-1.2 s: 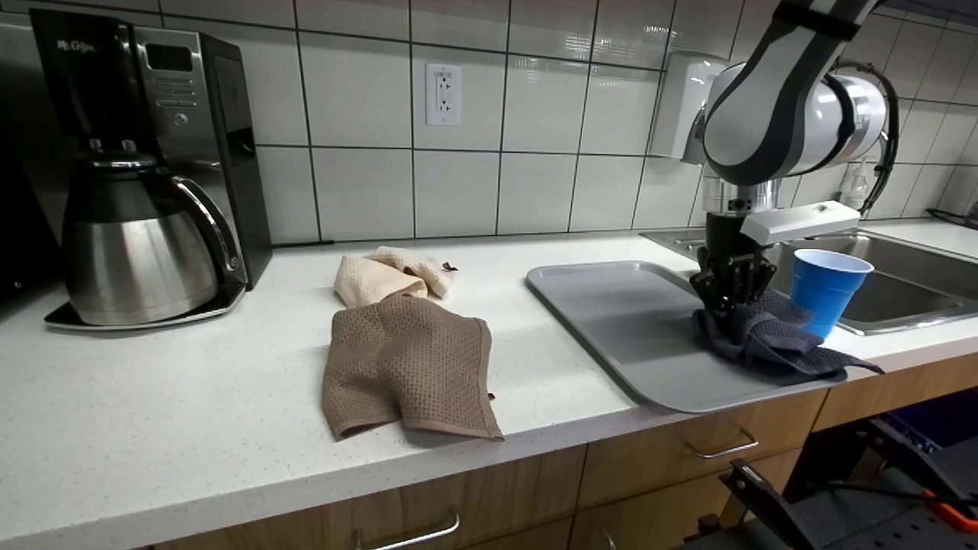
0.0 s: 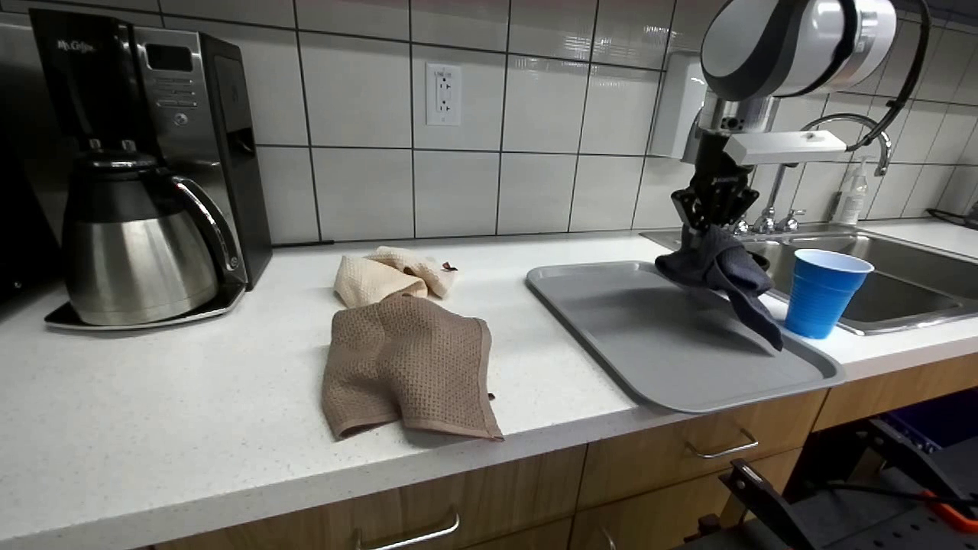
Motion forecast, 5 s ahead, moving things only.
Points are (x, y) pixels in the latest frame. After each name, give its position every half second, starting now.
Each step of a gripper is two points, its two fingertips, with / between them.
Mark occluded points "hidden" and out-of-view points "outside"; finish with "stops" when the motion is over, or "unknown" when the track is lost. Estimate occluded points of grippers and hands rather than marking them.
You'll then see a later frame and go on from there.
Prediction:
dark gray towel: (721, 275) (707, 255) (678, 239) (654, 233) (630, 228) (611, 223) (598, 214) (587, 210) (586, 219) (587, 231) (588, 240)
gripper: (704, 249)/(698, 250) (693, 231)/(687, 231) (668, 216)/(663, 216) (642, 217)/(637, 217) (622, 212)/(617, 212) (607, 204)/(602, 204) (594, 196)/(590, 196) (584, 191)/(580, 191) (583, 202)/(579, 202) (582, 214)/(578, 214) (581, 224)/(577, 224)

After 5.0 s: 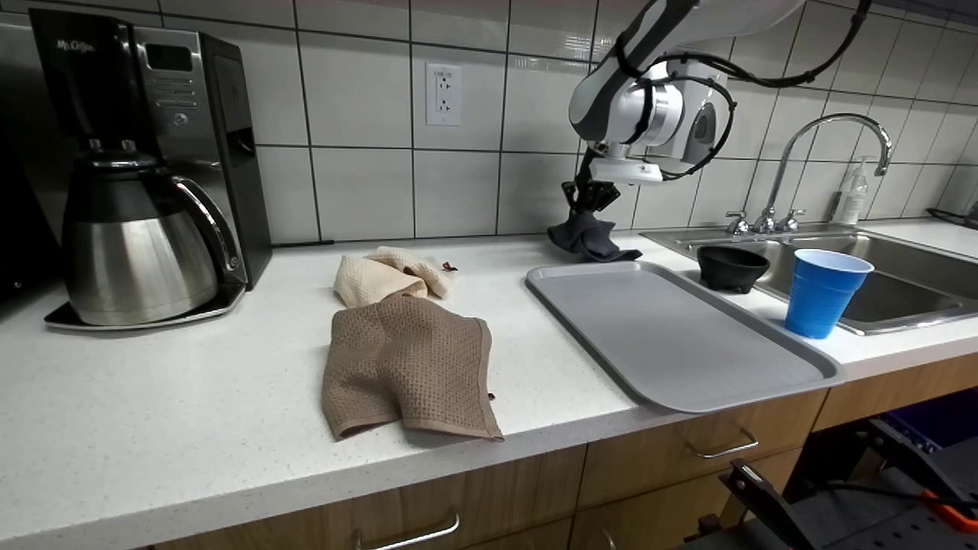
gripper: (581, 224)/(577, 224) (587, 228)/(569, 228) (596, 222)/(562, 221) (595, 219)/(561, 219) (597, 216)/(563, 216) (607, 216)/(571, 215) (623, 213)/(585, 213) (643, 210)/(602, 209) (666, 207)/(623, 206) (693, 193)/(646, 191) (709, 175)/(660, 172)

